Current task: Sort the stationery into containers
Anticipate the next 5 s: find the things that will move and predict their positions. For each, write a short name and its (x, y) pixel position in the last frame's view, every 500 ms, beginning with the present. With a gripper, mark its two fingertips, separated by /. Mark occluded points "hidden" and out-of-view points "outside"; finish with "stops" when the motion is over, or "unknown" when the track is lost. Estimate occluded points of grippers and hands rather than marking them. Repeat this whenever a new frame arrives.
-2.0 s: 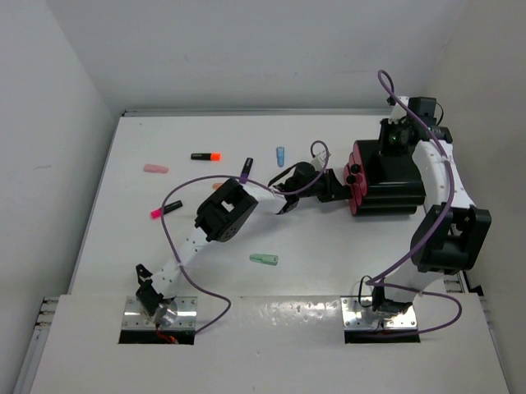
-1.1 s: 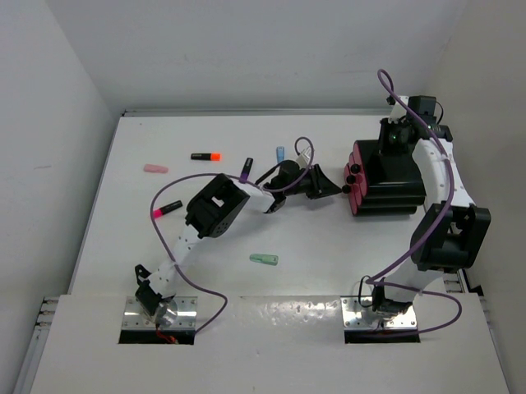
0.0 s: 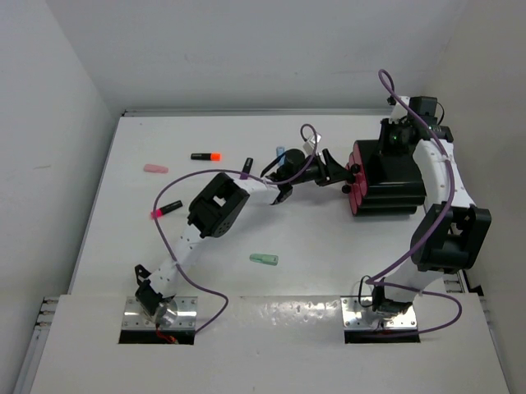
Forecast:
pink middle drawer with black knob: (380, 178) (378, 178) (376, 178) (374, 178) (365, 179) (356, 180) stops
robot's left gripper: (347, 178)/(353, 175) (351, 184)/(356, 181) (351, 183)/(355, 181) (342, 183)/(345, 181) (323, 187)/(327, 185) (320, 188)/(323, 186) (309, 191)/(321, 187) (281, 179)/(298, 180) (188, 166)/(207, 171) (152, 190)/(166, 202) (150, 203)/(162, 215)
robot's right gripper: (375, 155)/(377, 155) (375, 155)/(377, 155) (375, 155)/(377, 155) (376, 155)/(378, 156) (377, 156)/(380, 156) (377, 156)/(380, 156) (377, 156)/(382, 156) (376, 159)/(385, 160) (373, 166)/(383, 167) (356, 186)/(365, 184) (348, 186)/(356, 183)

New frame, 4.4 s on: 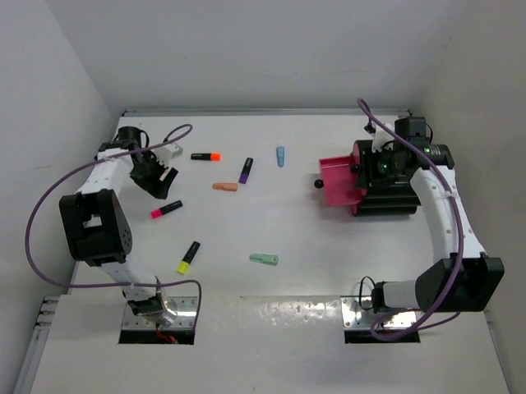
pink-capped black highlighter: (166, 209) (166, 209) (171, 204) (195, 191) (228, 193) (243, 197) hidden hidden hidden (337, 184) (331, 188)
robot's left gripper: (152, 186)/(167, 198) (150, 202)/(163, 214) (154, 210)/(159, 215) (180, 194)/(183, 197) (216, 202)/(218, 205) (233, 208)/(236, 211) (240, 209)/(243, 212) (206, 168)/(221, 179) (194, 147)/(212, 160) (190, 141)/(203, 155) (204, 151)/(212, 166)
robot's right gripper: (356, 185)/(365, 184) (350, 186)/(359, 183) (333, 184)/(343, 175) (305, 189)/(312, 172) (260, 204)/(258, 187) (254, 211)/(249, 197) (249, 204)/(248, 202) (301, 162)/(303, 159) (336, 163)/(339, 162) (336, 170)/(341, 169) (332, 162)/(342, 159)

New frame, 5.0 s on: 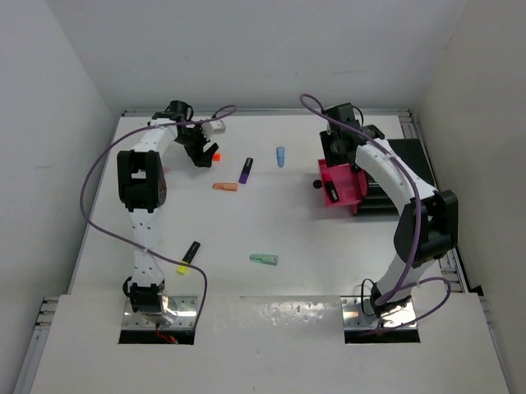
orange-capped black highlighter: (205, 156) (219, 157) (235, 157) (250, 158) (262, 164) (298, 160) (340, 170) (337, 176) (334, 182) hidden hidden
purple-capped black highlighter: (246, 170) (246, 170) (246, 170) (246, 170) (246, 170) (246, 170) (246, 170) hidden (246, 170) (246, 179) (247, 189)
robot's left gripper: (204, 151)/(212, 166) (208, 168)/(210, 173) (211, 171)/(215, 175) (250, 156)/(256, 160) (260, 160)/(265, 163) (244, 153)/(260, 163) (237, 161)/(255, 175) (229, 165)/(250, 174) (234, 168)/(252, 174) (246, 164)/(253, 166) (250, 182)/(255, 183)
robot's right gripper: (332, 162)/(342, 159) (314, 161)/(324, 157) (292, 154)/(307, 152) (262, 149)/(278, 152) (264, 148)/(268, 149) (304, 140)/(306, 140) (334, 153)/(337, 152) (335, 161)/(341, 157) (327, 154)/(337, 148) (331, 148)/(342, 142) (308, 183)/(317, 168)

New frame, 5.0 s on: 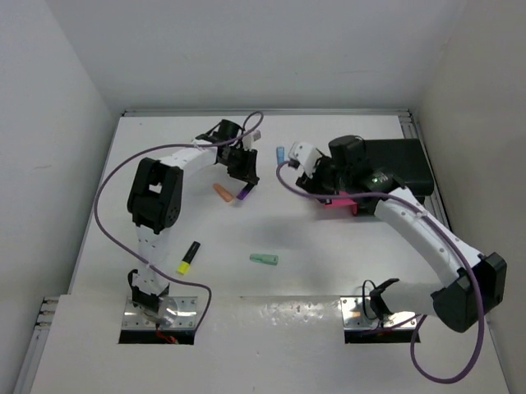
purple-capped black highlighter: (247, 189) hidden hidden hidden hidden hidden (344, 176) (340, 179) stops
yellow-capped black highlighter: (188, 257) (188, 257) (188, 257) (188, 257) (188, 257) (188, 257) (188, 257) (188, 257) (188, 257) (185, 256) (174, 254)
robot's left gripper: (251, 182)/(257, 183) (271, 195)/(275, 195) (275, 199)/(279, 199) (278, 202)/(282, 203) (251, 180)/(265, 180) (190, 172)/(216, 172) (174, 175)/(200, 181) (174, 227)/(190, 244) (180, 246)/(191, 259) (183, 239)/(193, 253) (187, 243)/(192, 250)
robot's right gripper: (306, 187)/(314, 172) (272, 206)/(270, 191) (269, 219)/(264, 205) (264, 219)/(261, 210) (269, 204)/(269, 200) (324, 165)/(326, 163) (334, 161)/(345, 154) stops

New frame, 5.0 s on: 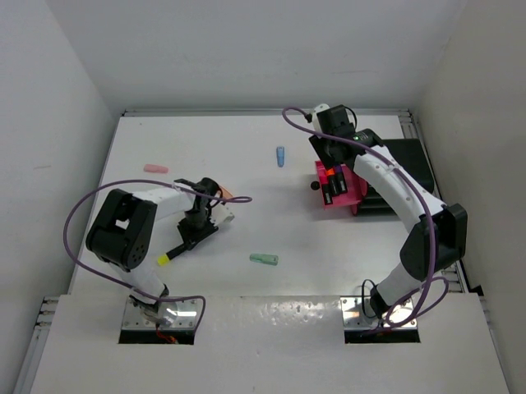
yellow-capped black highlighter: (173, 254) (200, 228) (230, 200) (246, 207) (253, 227) (255, 230) (255, 227) (257, 219) hidden hidden hidden
robot's left gripper: (187, 243)/(191, 249) (210, 218)/(214, 223) (235, 180)/(240, 183) (252, 193)/(256, 193) (260, 212)/(264, 213) (263, 215)/(267, 216) (262, 213)/(266, 214) (233, 180)/(250, 182) (211, 170)/(230, 169) (217, 175)/(236, 173) (220, 176)/(238, 174)
robot's right gripper: (331, 159)/(343, 152) (319, 162)/(332, 153) (303, 176)/(316, 166) (286, 223)/(280, 206) (265, 236)/(255, 227) (254, 237)/(245, 231) (251, 233)/(249, 232) (255, 215)/(253, 214) (320, 141)/(322, 139) (333, 155)/(335, 154) (336, 158)/(339, 157)

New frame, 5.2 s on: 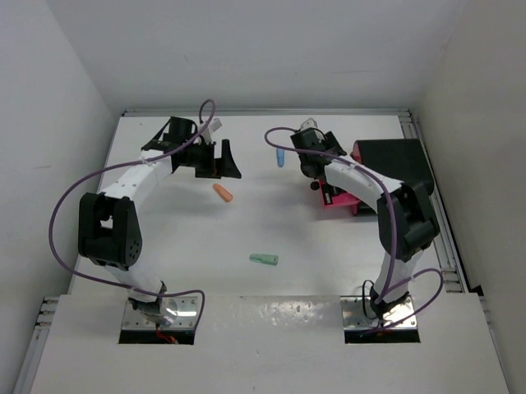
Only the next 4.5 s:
pink middle drawer with black knob: (349, 181) (349, 181) (349, 181) (349, 181) (350, 181) (356, 180) (366, 179) (375, 178) (380, 178) (384, 177)
robot's left gripper: (222, 177)/(241, 176) (253, 176)/(255, 176) (291, 184)/(291, 184) (309, 175)/(309, 175) (314, 183)/(314, 183) (324, 177)/(324, 177) (338, 175)/(338, 175) (348, 174)/(348, 174) (353, 174)/(354, 174) (357, 202)/(360, 202)
robot's right gripper: (333, 164)/(346, 155) (324, 136)/(325, 135) (375, 140)/(376, 139) (385, 149)/(385, 149) (384, 156)/(384, 155) (379, 155)/(379, 155) (377, 156)/(377, 156) (370, 157)/(371, 157) stops

